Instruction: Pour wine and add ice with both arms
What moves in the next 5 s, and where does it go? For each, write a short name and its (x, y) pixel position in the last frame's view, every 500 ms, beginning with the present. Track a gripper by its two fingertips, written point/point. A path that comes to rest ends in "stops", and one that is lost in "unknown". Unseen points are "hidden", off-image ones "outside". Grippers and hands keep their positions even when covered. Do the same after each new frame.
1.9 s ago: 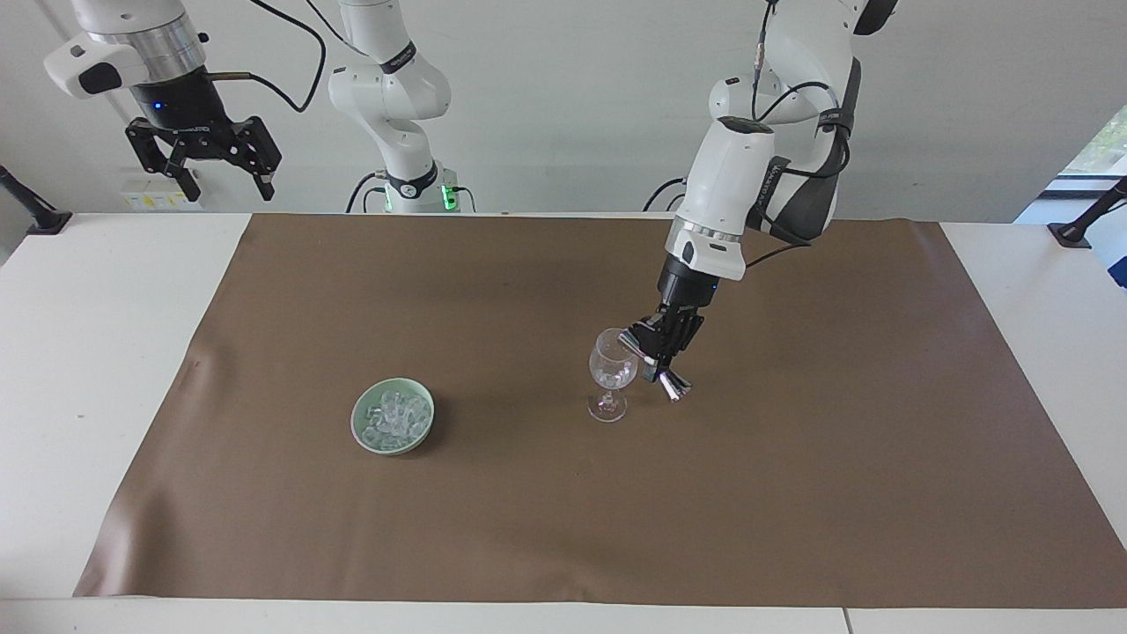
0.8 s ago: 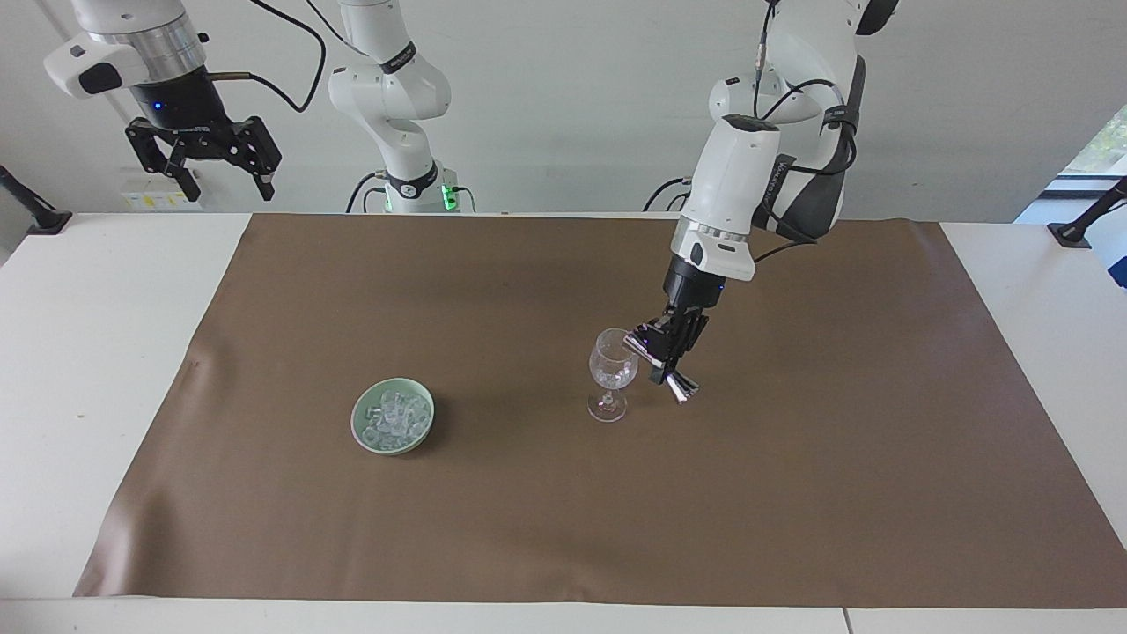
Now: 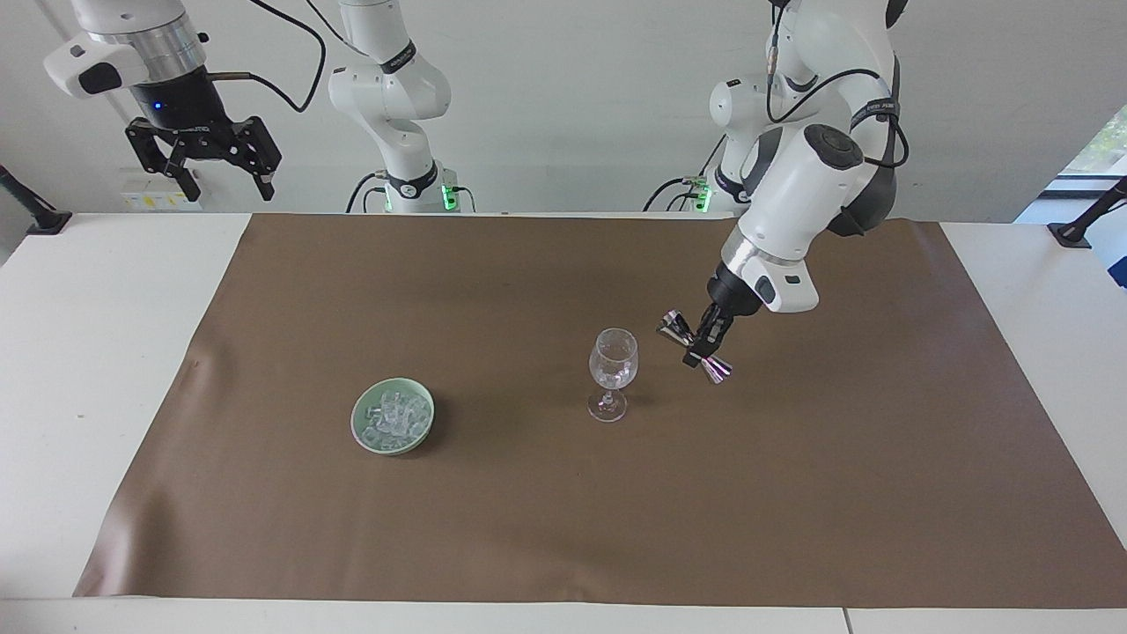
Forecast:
metal jigger: (696, 347) (735, 340) (786, 340) (820, 351) (831, 363) (831, 367) (827, 368) stops
robot's left gripper: (692, 365)/(695, 358) (731, 359)/(730, 349) (785, 357)/(780, 346) (812, 372)/(805, 360) (825, 386)/(817, 375) (825, 389)/(817, 378) (818, 387)/(809, 377) stops
robot's right gripper: (197, 197)/(266, 196) (197, 197)/(266, 196) (199, 198)/(268, 198) (258, 264)/(324, 260) (323, 362)/(381, 355) (360, 402)/(414, 396) (356, 405)/(409, 399) (364, 413)/(409, 408) (375, 415)/(404, 412) (382, 415)/(404, 413) (386, 416)/(399, 415)

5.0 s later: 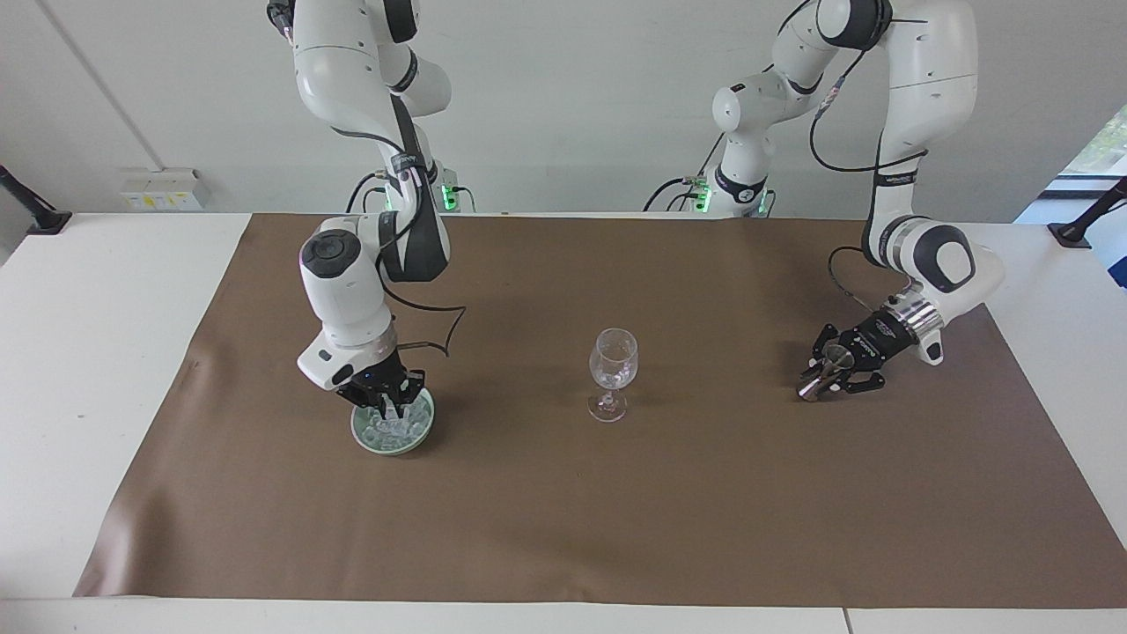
clear ice cube: (393, 412) (396, 398) (471, 367) (587, 314) (620, 300) (614, 310) (615, 324) (620, 333) stops
robot's left gripper: (820, 395)/(806, 380) (826, 398)/(808, 379) (855, 403)/(821, 366) (893, 395)/(863, 357) (923, 391)/(902, 354) (925, 369)/(929, 340) (917, 306)/(961, 294) (901, 240)/(964, 240) (870, 223)/(934, 226) (880, 248)/(942, 250) (886, 248)/(948, 249)
robot's right gripper: (386, 416)/(399, 415) (395, 400)/(409, 398) (506, 361)/(520, 357) (583, 317)/(596, 312) (611, 305)/(625, 300) (603, 319)/(617, 314) (610, 336)/(623, 331) (614, 341)/(627, 335) stops

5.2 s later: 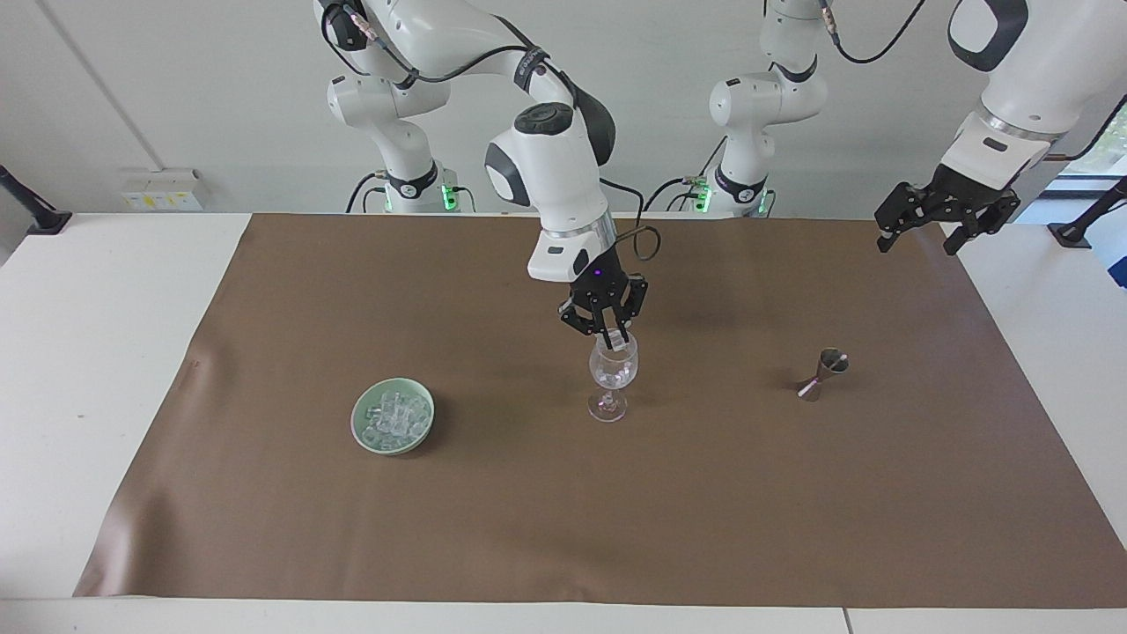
clear ice cube: (616, 342) (616, 342) (613, 372) stops
robot's left gripper: (885, 246)/(948, 248) (884, 246)/(947, 248) (884, 245)/(946, 247) (884, 240)/(947, 242) (887, 229)/(950, 231) stops
robot's right gripper: (611, 346)/(623, 341) (608, 346)/(624, 340) (608, 345)/(624, 339) (594, 320)/(614, 313) (421, 307)/(471, 298) (300, 291)/(366, 285) (259, 290)/(324, 288) (260, 290)/(325, 287) (224, 258)/(290, 260) (212, 242)/(280, 244) (206, 233)/(276, 230)

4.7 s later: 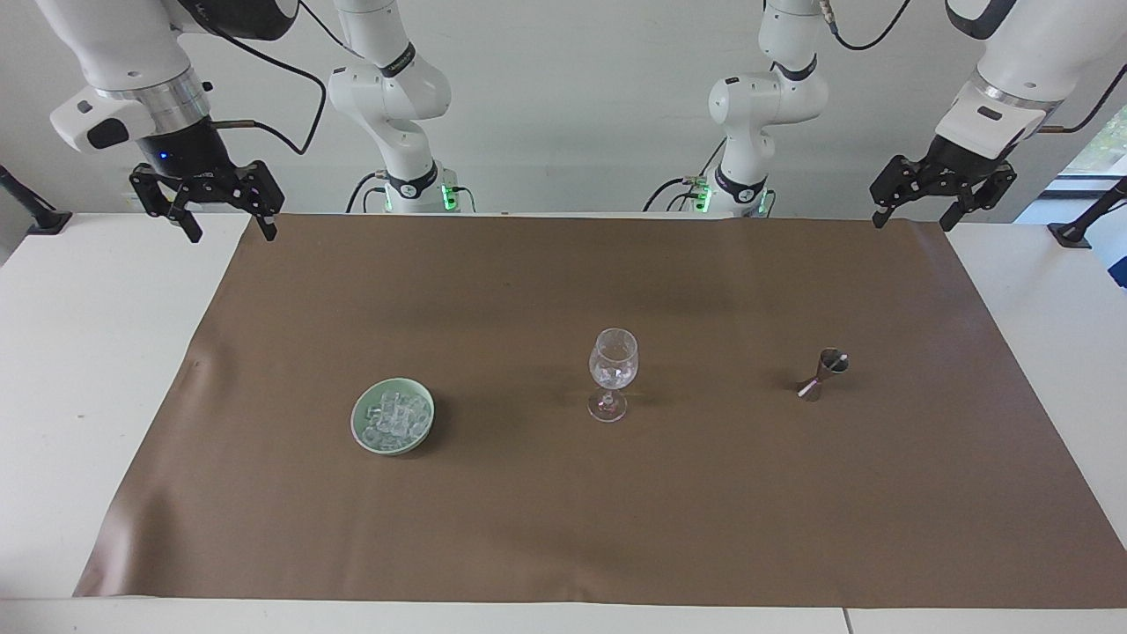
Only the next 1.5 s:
robot's right gripper: (200, 238)/(270, 236) (199, 227)/(270, 224) (207, 222)/(276, 219) (216, 208)/(283, 204)

